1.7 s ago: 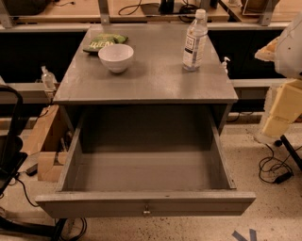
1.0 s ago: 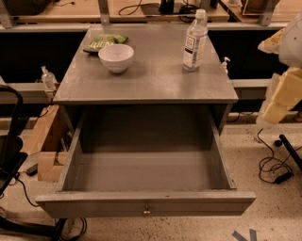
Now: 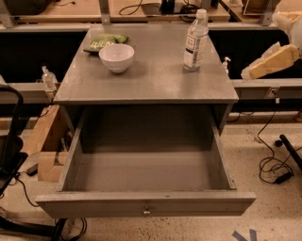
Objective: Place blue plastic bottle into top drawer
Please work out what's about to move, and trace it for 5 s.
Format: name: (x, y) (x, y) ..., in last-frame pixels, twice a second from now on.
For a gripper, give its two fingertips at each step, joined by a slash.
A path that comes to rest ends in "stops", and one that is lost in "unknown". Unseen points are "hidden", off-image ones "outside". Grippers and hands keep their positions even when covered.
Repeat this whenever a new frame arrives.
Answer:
robot gripper: (244, 75)/(274, 17) (238, 74)/(268, 18) (223, 64)/(254, 18) (205, 53)/(239, 19) (191, 48)/(227, 22) (183, 46)/(218, 24) (179, 46)/(212, 27) (177, 43)/(202, 28) (179, 41)/(197, 30) (179, 39)/(193, 29) (178, 36)/(193, 26)

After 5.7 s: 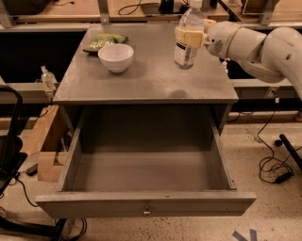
clear plastic bottle with white cap: (189, 36) (189, 52) (190, 67) (181, 79) (167, 99) (155, 120) (152, 135) (151, 145) stops
robot gripper: (176, 32)/(193, 22) (176, 51)/(193, 36) (175, 69)/(193, 51) (168, 82)/(185, 62) (154, 101)/(169, 83) (142, 122)/(155, 105) (140, 137)/(151, 119) (140, 149)/(151, 130) (143, 152)/(153, 133) (142, 151)/(152, 132) (141, 150)/(151, 131)

